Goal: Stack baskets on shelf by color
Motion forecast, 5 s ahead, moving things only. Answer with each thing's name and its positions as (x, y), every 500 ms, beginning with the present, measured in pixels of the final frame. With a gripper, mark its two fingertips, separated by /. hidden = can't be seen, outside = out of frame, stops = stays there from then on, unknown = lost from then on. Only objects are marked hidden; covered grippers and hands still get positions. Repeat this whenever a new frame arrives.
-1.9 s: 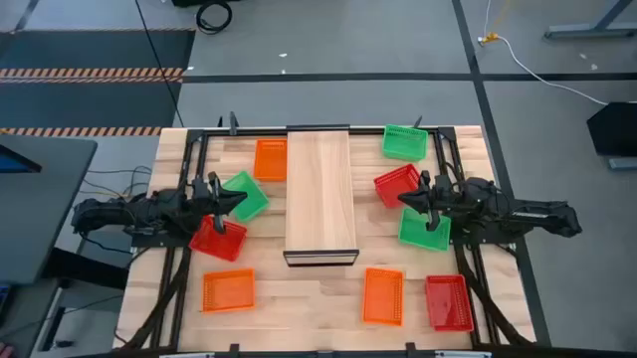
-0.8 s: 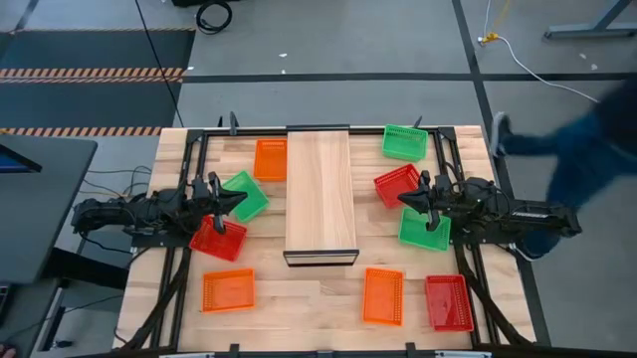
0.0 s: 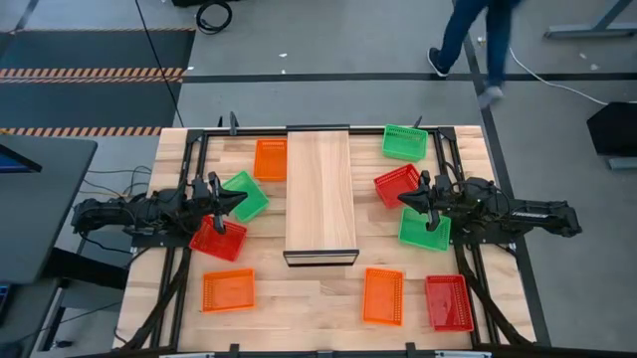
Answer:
robot's left gripper: (247, 194)/(248, 196) (247, 194)/(248, 196) (240, 184)/(240, 185) (253, 193)/(254, 194) (284, 162)/(285, 164) (275, 141)/(275, 143) (271, 144)/(271, 146) (269, 134)/(271, 137) (268, 133)/(270, 136) (266, 138)/(268, 141) (266, 138)/(268, 141)
robot's right gripper: (397, 196)/(397, 196) (397, 196)/(397, 196) (397, 196)/(397, 195) (397, 196)/(397, 195) (408, 171)/(408, 170) (378, 148)/(378, 147) (334, 124)/(335, 124) (349, 155)/(350, 154) (381, 175)/(393, 167) (382, 201)/(393, 194) (381, 202)/(393, 197)

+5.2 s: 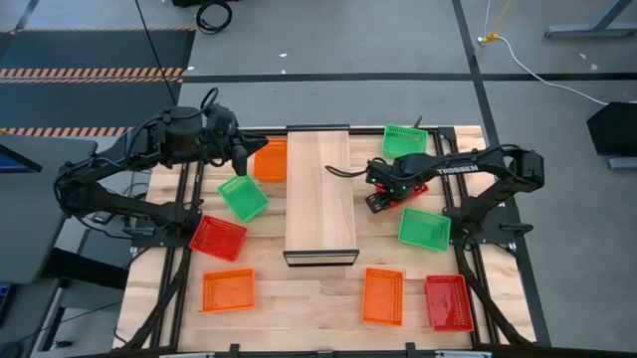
red plastic basket: (401, 186) (400, 183) (388, 168) (354, 137) (326, 146) (322, 152) (320, 156) (320, 156) (321, 154) (326, 147) (320, 146)
robot's right gripper: (382, 205)/(392, 200) (385, 203)/(386, 202) (380, 183)/(381, 183) (341, 147)/(341, 147) (310, 164)/(311, 163) (301, 153)/(308, 151) (335, 162)/(334, 149) (335, 171)/(333, 159) (334, 175)/(332, 164) (327, 162)/(327, 161) (319, 160)/(320, 158)

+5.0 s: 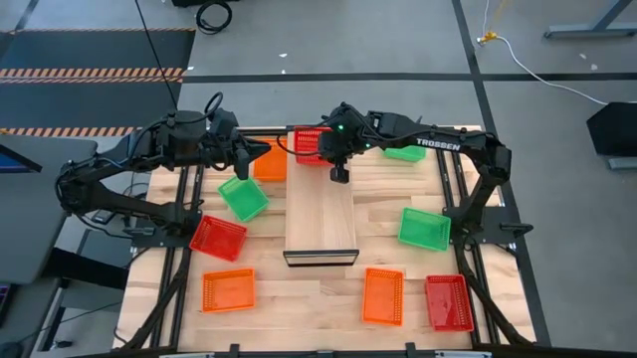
green plastic basket: (243, 196) (243, 196) (243, 196) (243, 196) (243, 196) (243, 196) (243, 196) (243, 196) (242, 195) (245, 188) (257, 182)
robot's left gripper: (269, 145)/(271, 147) (269, 145)/(271, 147) (269, 145)/(271, 147) (269, 145)/(271, 147) (240, 178)/(243, 182) (233, 184)/(243, 202) (241, 207)/(252, 222) (240, 209)/(252, 223) (246, 214)/(249, 217) (246, 213)/(247, 213) (247, 194)/(247, 194)
robot's right gripper: (319, 160)/(320, 158) (317, 163)/(317, 159) (319, 157)/(319, 153) (313, 153)/(314, 143) (325, 164)/(328, 150) (347, 159)/(353, 146) (370, 145)/(379, 132) (371, 144)/(380, 131) (370, 145)/(379, 133) stops

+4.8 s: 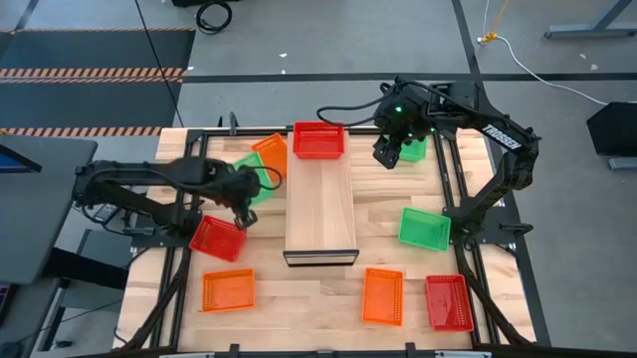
green plastic basket: (248, 181) (270, 185) (294, 191) (311, 207) (317, 223) (321, 228) (326, 226) stops
robot's left gripper: (249, 200)/(249, 200) (250, 201)/(249, 202) (271, 200)/(270, 200) (289, 207)/(289, 207) (289, 227)/(289, 227) (293, 226)/(289, 227) (302, 220)/(296, 224) (299, 199)/(293, 204) (283, 185)/(280, 194) (278, 172)/(276, 181) (275, 169)/(274, 179)
robot's right gripper: (374, 148)/(382, 134) (376, 146)/(383, 132) (373, 149)/(381, 136) (371, 172)/(375, 158) (371, 167)/(376, 153) (368, 176)/(374, 162) (359, 193)/(366, 181) (359, 201)/(365, 187) (348, 191)/(354, 179) (331, 192)/(336, 179) (326, 203)/(330, 190)

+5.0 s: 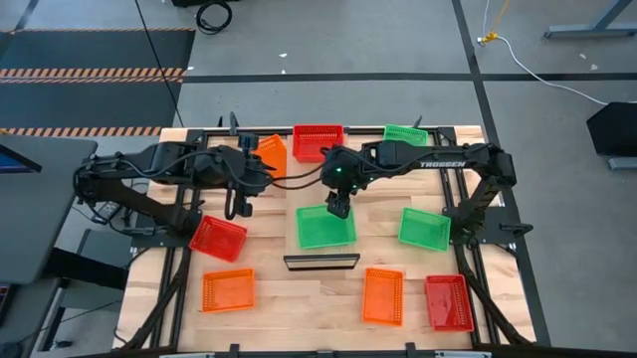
orange plastic basket: (383, 296) (383, 296) (383, 296) (383, 296) (383, 296) (383, 296) (383, 296) (385, 300) (393, 308) (368, 255) (330, 208)
robot's left gripper: (275, 169)/(274, 179) (275, 169)/(274, 179) (269, 172)/(269, 181) (261, 173)/(262, 182) (259, 173)/(260, 182) (255, 168)/(256, 176) (253, 169)/(255, 176) (253, 169)/(255, 176) (253, 169)/(255, 176) (258, 166)/(261, 173) (250, 160)/(254, 167)
robot's right gripper: (326, 203)/(330, 190) (326, 208)/(329, 195) (355, 188)/(360, 175) (388, 220)/(393, 207) (397, 270)/(401, 256) (394, 281)/(397, 267) (390, 282)/(391, 269) (392, 279)/(393, 278) (405, 289)/(405, 288) (387, 238)/(387, 238) (349, 188)/(350, 188)

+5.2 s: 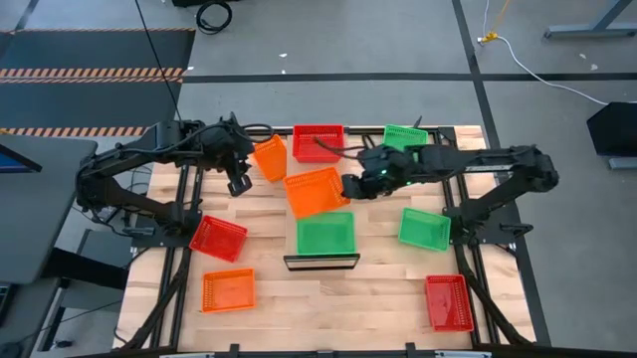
robot's left gripper: (247, 158)/(250, 166) (244, 153)/(248, 161) (244, 153)/(248, 161) (242, 154)/(246, 162) (242, 154)/(246, 162) (242, 154)/(246, 162) (236, 150)/(240, 157) (221, 153)/(226, 159) (225, 196)/(232, 199) (228, 230)/(239, 234) (235, 240)/(246, 246)
robot's right gripper: (342, 194)/(343, 194) (343, 189)/(344, 189) (346, 190)/(347, 190) (342, 192)/(344, 192) (341, 189)/(343, 189) (338, 192)/(345, 193) (357, 164)/(362, 165) (384, 157)/(390, 156) (396, 145)/(401, 142) (408, 136)/(413, 132) (410, 137)/(415, 134)

